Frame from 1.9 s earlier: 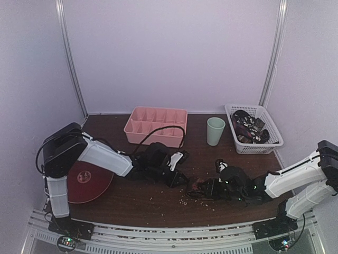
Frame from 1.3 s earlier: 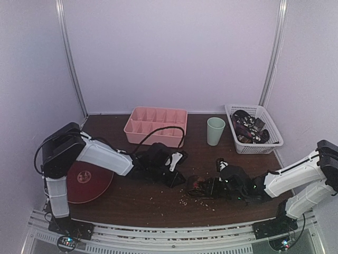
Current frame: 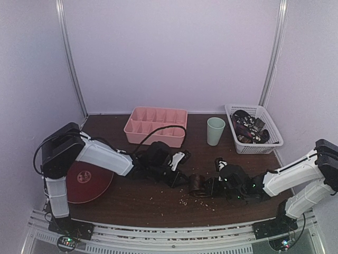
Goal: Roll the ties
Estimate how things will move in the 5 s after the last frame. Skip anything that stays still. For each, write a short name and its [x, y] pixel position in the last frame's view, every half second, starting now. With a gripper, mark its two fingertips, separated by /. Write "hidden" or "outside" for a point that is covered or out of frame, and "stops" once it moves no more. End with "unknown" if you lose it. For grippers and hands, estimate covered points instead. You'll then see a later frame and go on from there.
dark brown patterned tie: [199, 186] [194, 183] [191, 183] [190, 183] [190, 184] [187, 182] [181, 178] stops
left gripper: [187, 183]/[189, 180] [186, 179]/[188, 176] [184, 177]/[185, 174] [187, 176]/[189, 174] [194, 177]/[196, 174] [190, 171]/[192, 168] [179, 162]/[181, 159] [174, 168]/[176, 165] [169, 173]/[171, 171] [167, 177]/[169, 174] [171, 176]/[173, 173]
right gripper: [200, 190]/[201, 183] [196, 187]/[197, 180] [193, 187]/[194, 180] [192, 187]/[193, 180] [193, 188]/[194, 181] [193, 188]/[194, 182] [191, 187]/[191, 182] [188, 185]/[189, 178] [185, 182]/[186, 175] [184, 181]/[185, 174] [186, 183]/[187, 176]

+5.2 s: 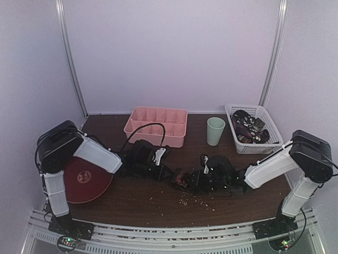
dark brown patterned tie: [182, 180] [186, 181] [189, 183] [192, 184] [191, 184] [188, 184] [186, 185] [189, 185] [190, 186] stops
left gripper: [173, 176]/[174, 173] [178, 176]/[179, 173] [182, 177]/[183, 174] [186, 178]/[188, 175] [185, 179]/[187, 175] [184, 178]/[186, 175] [185, 178]/[187, 175] [189, 178]/[191, 175] [191, 180]/[193, 176] [191, 179]/[193, 175] [187, 180]/[191, 174]
right gripper: [186, 184]/[188, 177] [190, 184]/[191, 178] [193, 186]/[195, 180] [197, 187]/[198, 181] [195, 187]/[196, 182] [193, 187]/[194, 182] [192, 186]/[193, 181] [197, 183]/[198, 178] [197, 180]/[198, 175] [196, 184]/[197, 178] [197, 186]/[198, 181]

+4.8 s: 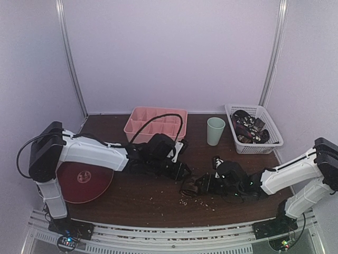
dark brown patterned tie: [191, 187] [192, 187] [194, 187] [194, 188] [194, 189] [193, 195] [190, 202] [171, 196] [162, 192] stops
left gripper: [188, 177]/[192, 172] [186, 183]/[191, 177] [185, 188]/[190, 182] [188, 189]/[192, 183] [190, 190]/[195, 185] [190, 197]/[194, 192] [189, 205]/[192, 199] [173, 202]/[172, 191] [165, 200]/[161, 185] [164, 201]/[160, 186] [160, 210]/[160, 189]
right gripper: [195, 185]/[196, 180] [199, 187]/[200, 182] [202, 189]/[203, 183] [202, 190]/[203, 184] [201, 190]/[202, 185] [205, 197]/[205, 192] [202, 200]/[202, 197] [183, 193]/[184, 189] [173, 186]/[174, 183] [169, 184]/[169, 180] [168, 184]/[168, 180]

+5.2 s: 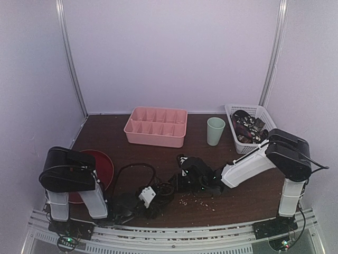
dark brown patterned tie: [163, 194] [165, 193] [164, 194] [166, 196] [166, 196] [164, 195] [163, 194] [164, 194] [164, 194] [166, 189] [169, 184]
left gripper: [158, 214]/[160, 190] [161, 213]/[164, 190] [160, 214]/[163, 190] [157, 216]/[164, 193] [152, 218]/[160, 195] [145, 214]/[152, 198] [143, 204]/[150, 194] [150, 199]/[155, 191] [148, 198]/[150, 194] [154, 187]/[156, 183] [159, 180]/[161, 177]
right gripper: [168, 184]/[168, 180] [170, 183]/[170, 180] [179, 185]/[180, 182] [179, 202]/[180, 198] [177, 203]/[178, 199] [177, 204]/[177, 200] [176, 204]/[177, 200] [176, 203]/[176, 199] [176, 203]/[176, 199] [175, 202]/[176, 198] [176, 198]/[176, 194]

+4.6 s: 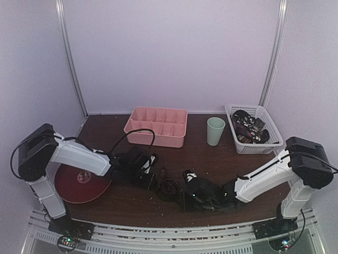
dark brown patterned tie: [167, 188] [169, 183] [172, 179] stops
left gripper: [156, 186]/[158, 182] [160, 178]/[161, 175] [164, 177]/[166, 174] [164, 170]/[166, 166] [164, 166]/[166, 163] [164, 171]/[167, 167] [164, 172]/[168, 167] [163, 165]/[169, 160] [166, 171]/[173, 164] [169, 178]/[179, 169] [171, 181]/[182, 172]
right gripper: [175, 201]/[176, 197] [176, 197]/[177, 193] [178, 191]/[179, 187] [179, 189]/[180, 185] [180, 187]/[181, 183] [181, 186]/[182, 183] [182, 186]/[182, 182] [182, 185]/[182, 181] stops

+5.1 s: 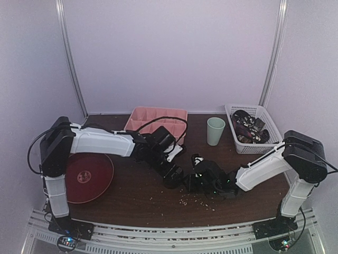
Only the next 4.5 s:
dark brown patterned tie: [173, 178] [173, 177] [172, 175] [171, 175] [158, 132] [153, 121] [153, 128] [152, 131] [152, 133] [153, 140]
pink compartment organizer: [156, 127] [156, 127] [156, 127] [156, 127] [156, 127] [156, 127] [156, 127] [155, 129] [155, 130] [157, 136]
left gripper: [171, 182]/[183, 173] [171, 183]/[183, 174] [170, 182]/[182, 173] [168, 181]/[181, 173] [155, 140]/[166, 131] [150, 128]/[160, 122] [152, 135]/[160, 131] [151, 138]/[159, 133] [151, 140]/[159, 136] [152, 147]/[160, 143]
right gripper: [183, 183]/[183, 179] [185, 184]/[186, 180] [191, 183]/[191, 179] [193, 182]/[194, 178] [198, 179]/[198, 175] [202, 178]/[202, 175] [204, 179]/[204, 175] [204, 178]/[205, 175] stops

